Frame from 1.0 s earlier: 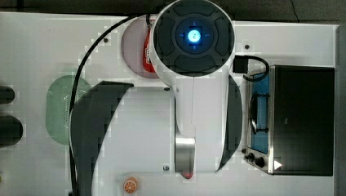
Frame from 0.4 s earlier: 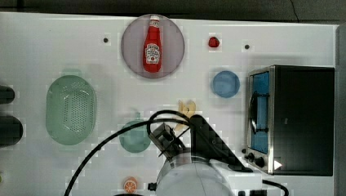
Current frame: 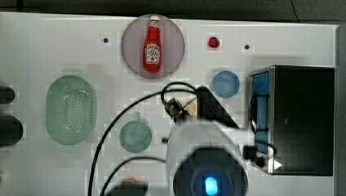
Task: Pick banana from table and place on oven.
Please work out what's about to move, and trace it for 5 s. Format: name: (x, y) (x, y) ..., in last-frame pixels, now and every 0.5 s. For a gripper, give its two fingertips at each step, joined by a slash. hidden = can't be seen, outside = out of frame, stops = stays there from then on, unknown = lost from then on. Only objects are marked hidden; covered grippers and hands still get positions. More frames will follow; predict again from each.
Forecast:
peeled yellow banana: (185, 114) hidden hidden hidden hidden hidden hidden hidden (245, 93) (285, 104) (303, 125)
gripper: (201, 139)/(178, 109) (194, 130)/(178, 109) (188, 126)/(174, 107) (189, 127)/(175, 109) (182, 123)/(175, 114) (183, 120)/(178, 114) (183, 114)/(177, 106) (194, 113)/(186, 103) (243, 105)/(235, 93) (304, 117)/(297, 109) (333, 144)/(320, 128)

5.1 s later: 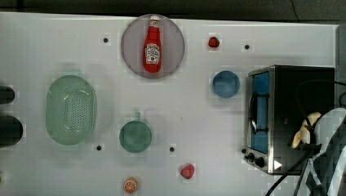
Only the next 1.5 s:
gripper: (339, 148)/(322, 128) (327, 130)/(303, 108) (273, 126)/(248, 100) (226, 127)/(198, 92)

